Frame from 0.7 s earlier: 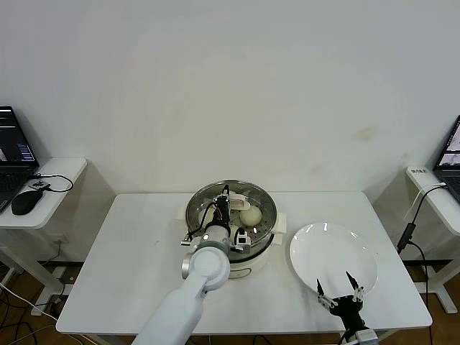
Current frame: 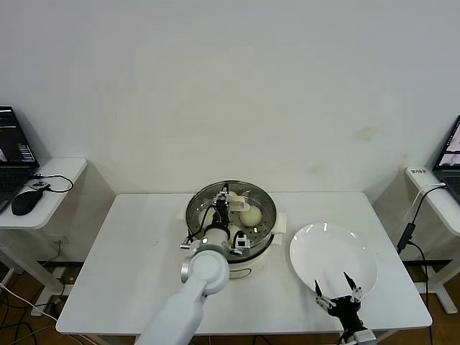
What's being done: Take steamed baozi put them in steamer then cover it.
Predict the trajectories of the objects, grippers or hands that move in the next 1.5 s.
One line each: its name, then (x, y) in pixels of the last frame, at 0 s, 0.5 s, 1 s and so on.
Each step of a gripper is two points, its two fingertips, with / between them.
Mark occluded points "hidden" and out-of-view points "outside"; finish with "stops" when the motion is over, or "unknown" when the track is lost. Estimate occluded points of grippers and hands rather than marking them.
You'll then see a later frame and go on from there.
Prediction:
robot's left gripper: (227, 183)/(228, 192) (224, 184)/(228, 205) (181, 200)/(202, 220) (137, 243)/(171, 252)

